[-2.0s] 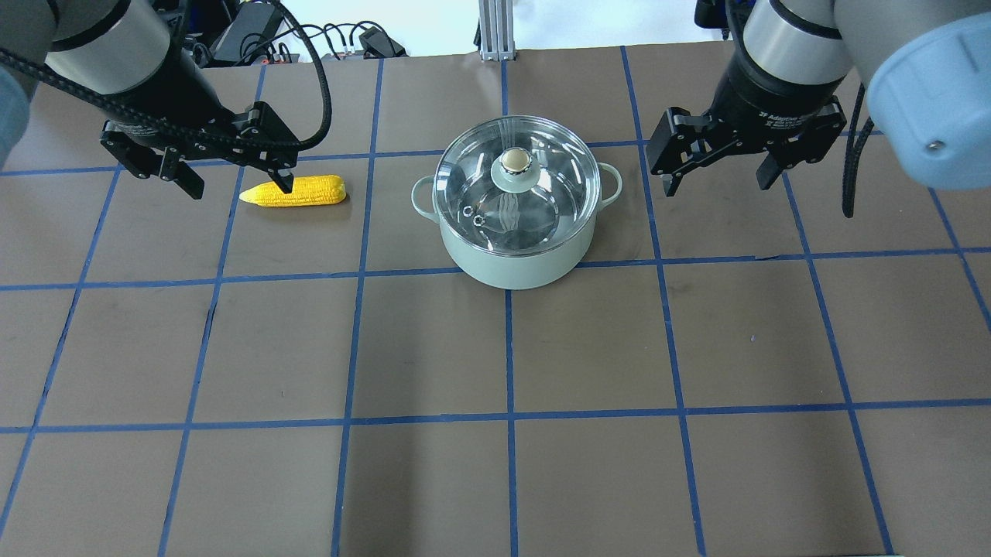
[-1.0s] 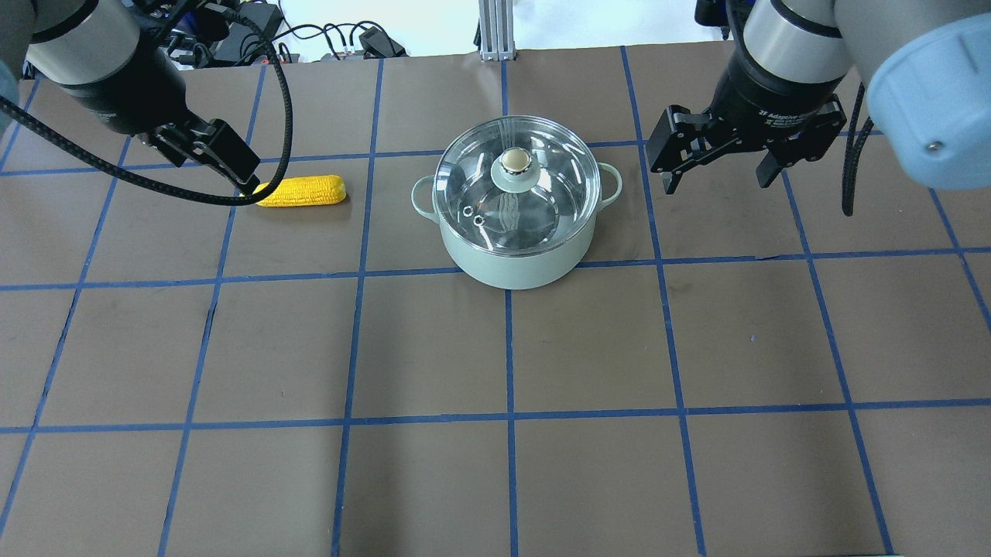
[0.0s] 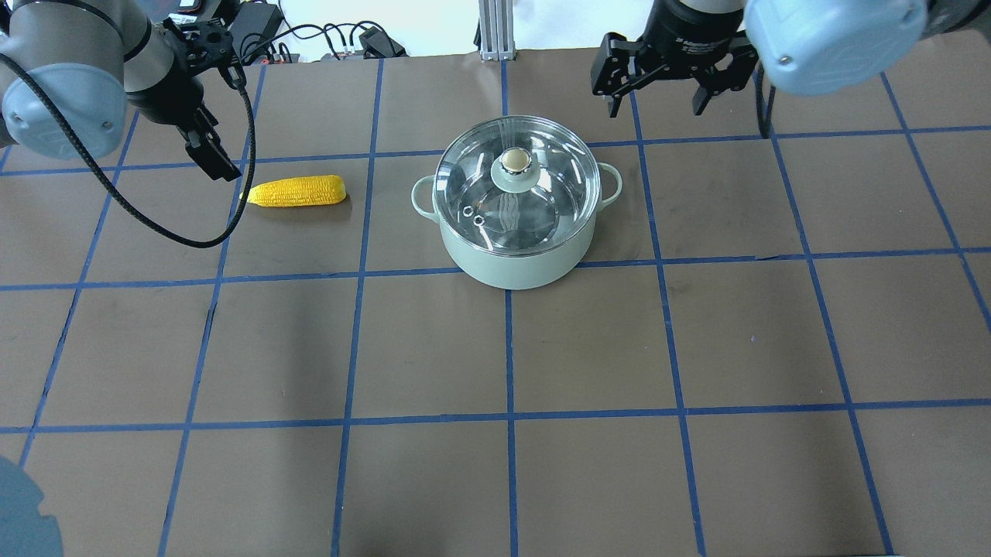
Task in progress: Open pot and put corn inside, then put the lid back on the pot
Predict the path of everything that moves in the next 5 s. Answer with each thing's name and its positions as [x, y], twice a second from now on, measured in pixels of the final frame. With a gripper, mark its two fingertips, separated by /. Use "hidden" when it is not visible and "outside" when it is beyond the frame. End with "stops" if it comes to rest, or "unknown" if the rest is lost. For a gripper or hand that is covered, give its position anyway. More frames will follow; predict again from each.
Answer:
yellow corn cob: [296, 192] [296, 192] [296, 192] [296, 192] [296, 192] [296, 192] [287, 184] [329, 170] [376, 156] [440, 152] [483, 147]
glass pot lid with knob: [516, 184] [516, 184] [516, 184] [516, 184] [517, 184] [525, 166] [632, 154] [677, 172] [713, 192] [723, 198] [722, 198]
robot's left gripper: [212, 128]/[235, 175] [232, 134]/[248, 181] [252, 144]/[261, 189] [268, 155]/[275, 199] [278, 171]/[284, 212] [284, 176]/[289, 215] [277, 179]/[279, 198] [281, 158]/[282, 179] [353, 150]/[354, 169] [424, 151]/[428, 169] [467, 148]/[473, 165]
robot's right gripper: [619, 115]/[697, 112] [525, 131]/[593, 134] [491, 159]/[553, 162] [492, 165]/[549, 168] [504, 166]/[537, 168] [507, 140]/[543, 142] [608, 122]/[650, 119] [693, 148]/[738, 140] [698, 167]/[743, 159] stops

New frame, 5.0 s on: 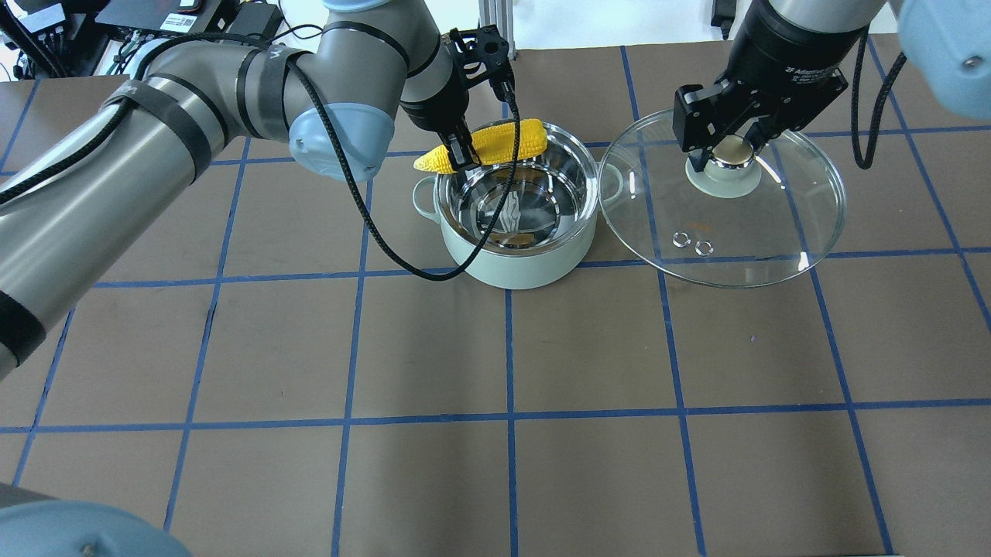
yellow corn cob: [483, 147] [503, 163] [507, 169] [524, 203] stops
glass pot lid with knob: [722, 198] [722, 198] [721, 193] [720, 192] [672, 173] [613, 151] [554, 148] [525, 169] [520, 182] stops
robot's left gripper: [467, 148]/[473, 165] [488, 163]/[494, 179] [491, 167]/[499, 185] [473, 135]/[501, 180] [397, 105]/[444, 138] [290, 113]/[349, 125] [231, 128]/[303, 126] [224, 139]/[297, 135] [226, 146]/[299, 142] [231, 157]/[304, 153] [219, 166]/[295, 162]
robot's right gripper: [697, 166]/[742, 157] [697, 166]/[742, 157] [697, 163]/[742, 154] [696, 162]/[741, 153] [693, 153]/[738, 144] [623, 119]/[664, 115] [529, 120]/[566, 118] [509, 147]/[544, 145] [507, 161]/[540, 158] stops

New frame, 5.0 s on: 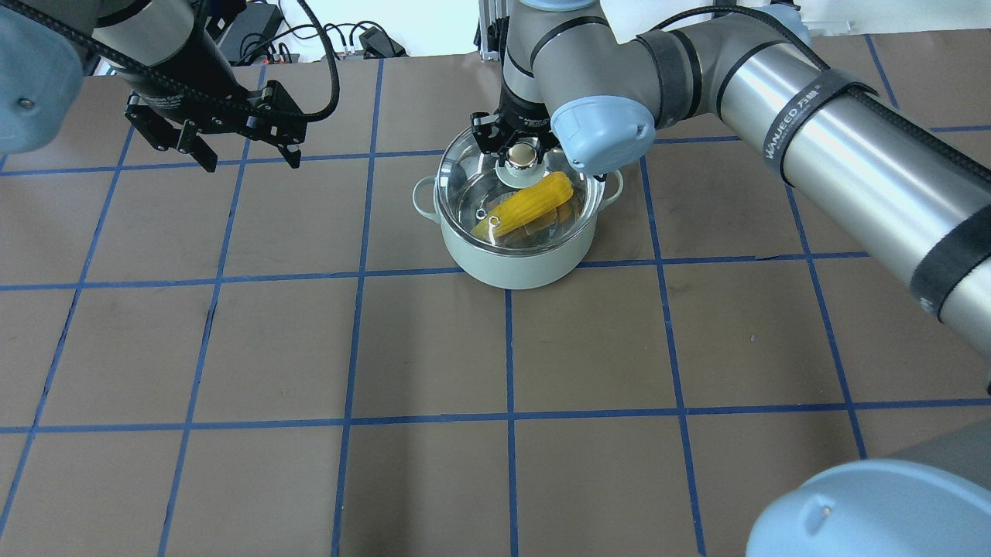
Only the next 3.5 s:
robot's left gripper: [219, 166]/[295, 162] [222, 175]/[298, 170] [222, 181]/[298, 170] [227, 190]/[302, 179] stops
robot's right gripper: [505, 164]/[537, 161] [500, 167]/[533, 164] [505, 171]/[538, 168] [506, 172]/[539, 169] [494, 159]/[548, 156] [535, 130]/[605, 129] [638, 129]/[719, 127] [674, 140]/[757, 138]

